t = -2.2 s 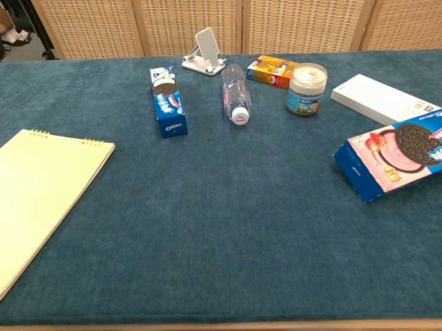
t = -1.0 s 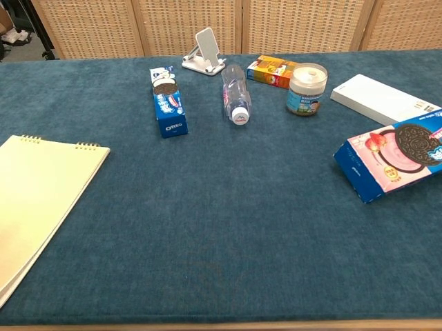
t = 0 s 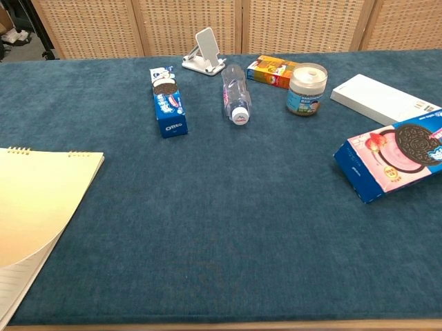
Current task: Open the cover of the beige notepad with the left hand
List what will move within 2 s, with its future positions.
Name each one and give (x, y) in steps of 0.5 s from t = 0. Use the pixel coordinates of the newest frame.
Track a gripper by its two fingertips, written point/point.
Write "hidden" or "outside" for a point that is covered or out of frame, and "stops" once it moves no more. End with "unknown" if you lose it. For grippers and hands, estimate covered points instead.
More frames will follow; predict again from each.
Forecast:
beige spiral notepad: (32, 211) (31, 190) (35, 167) (47, 156) (52, 165)
left gripper: outside outside (20, 36)/(23, 33) (47, 41)/(32, 35) (45, 59)/(21, 43)

